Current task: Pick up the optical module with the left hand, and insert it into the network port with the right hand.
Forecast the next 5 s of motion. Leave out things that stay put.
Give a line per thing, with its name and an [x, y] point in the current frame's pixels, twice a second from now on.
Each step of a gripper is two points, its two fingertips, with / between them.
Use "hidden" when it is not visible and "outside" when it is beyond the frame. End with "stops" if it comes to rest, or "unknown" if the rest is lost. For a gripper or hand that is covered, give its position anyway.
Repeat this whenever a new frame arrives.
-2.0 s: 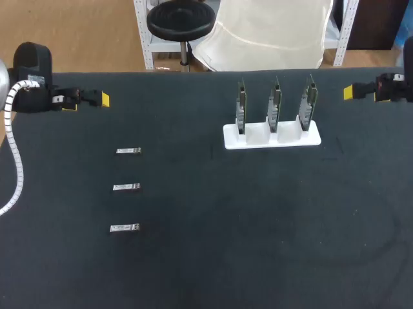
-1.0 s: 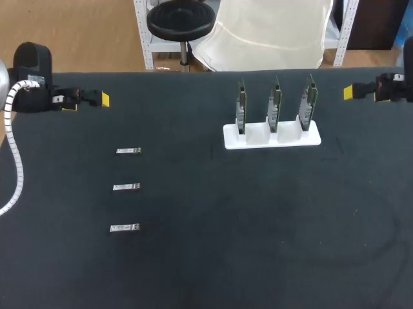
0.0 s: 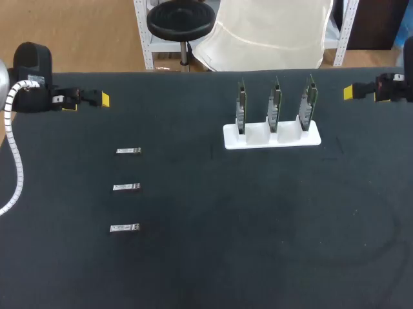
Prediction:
robot's left gripper: [76, 106]/[106, 102] [71, 103]/[101, 105] [70, 104]/[90, 123] [88, 108]/[93, 137] [107, 120]/[98, 151] [110, 127]/[105, 157] [115, 135]/[109, 164] [122, 135]/[116, 163] [122, 138]/[118, 166] [121, 140]/[117, 167] [121, 142]/[117, 167]

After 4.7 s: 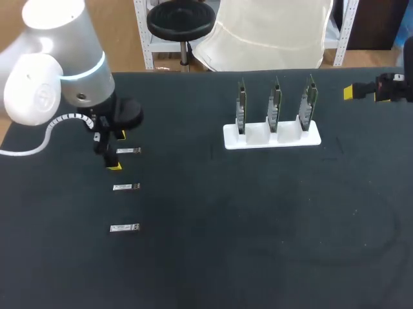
silver optical module: [128, 151] [129, 152] [128, 145] [124, 107] [126, 68] [153, 42] [184, 34] [210, 40] [231, 47] [247, 50] [248, 50]
robot's left gripper: [121, 140]/[117, 167] [121, 147]/[119, 163] [120, 152]/[120, 156] [112, 129]/[114, 132] [118, 74]/[121, 76] [147, 52]/[150, 55] [182, 40]/[184, 43] [209, 54]/[210, 57] [235, 63]/[236, 66] [244, 60]/[245, 63] [246, 58]/[246, 61]

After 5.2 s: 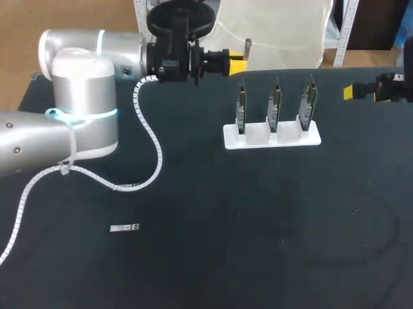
robot's right gripper: [347, 96]/[375, 98] [347, 96]/[375, 98] [347, 96]/[375, 98] [341, 82]/[369, 78] [325, 60]/[344, 44] [297, 64]/[300, 43] [289, 60]/[286, 40] [276, 64]/[274, 42] [267, 58]/[263, 36] [259, 58]/[254, 38] [253, 62]/[248, 42]

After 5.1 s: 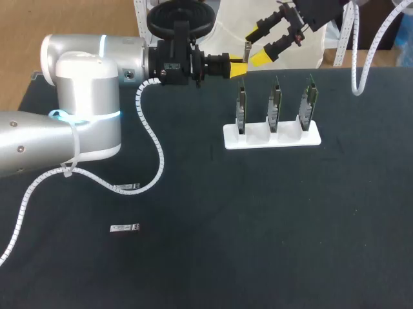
silver optical module: [247, 54] [247, 54] [247, 54] [247, 55] [248, 56] [251, 61] [251, 62] [250, 63] [250, 64] [252, 66] [248, 74]
robot's left gripper: [245, 64]/[245, 67] [245, 64]/[245, 67] [245, 64]/[245, 67] [245, 64]/[246, 67] [244, 59]/[246, 72] [236, 60]/[240, 84] [231, 75]/[235, 99] [227, 81]/[231, 105] [229, 86]/[233, 109] stops
robot's right gripper: [252, 62]/[247, 42] [249, 59]/[244, 38] [246, 55]/[242, 41] [244, 50]/[244, 47] [245, 51]/[244, 48] [249, 54]/[248, 50] [249, 55]/[249, 51] [249, 55]/[248, 52] [248, 56]/[247, 52] [249, 57]/[248, 54] [246, 67]/[245, 63]

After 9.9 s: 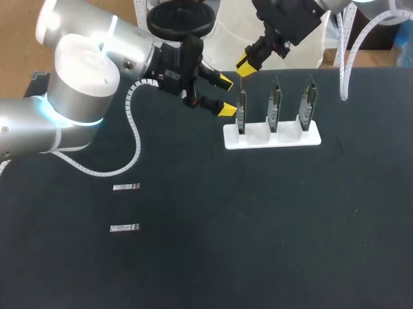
silver optical module: [243, 80] [243, 80] [243, 82] [243, 91] [243, 92] stops
robot's right gripper: [240, 72]/[239, 69] [240, 71]/[239, 68] [240, 74]/[239, 70] [240, 78]/[239, 67] [253, 79]/[247, 59] [255, 73]/[253, 64] [247, 71]/[247, 70] [241, 74]/[241, 74] [241, 77]/[241, 77] [240, 79]/[240, 79] [240, 81]/[240, 81]

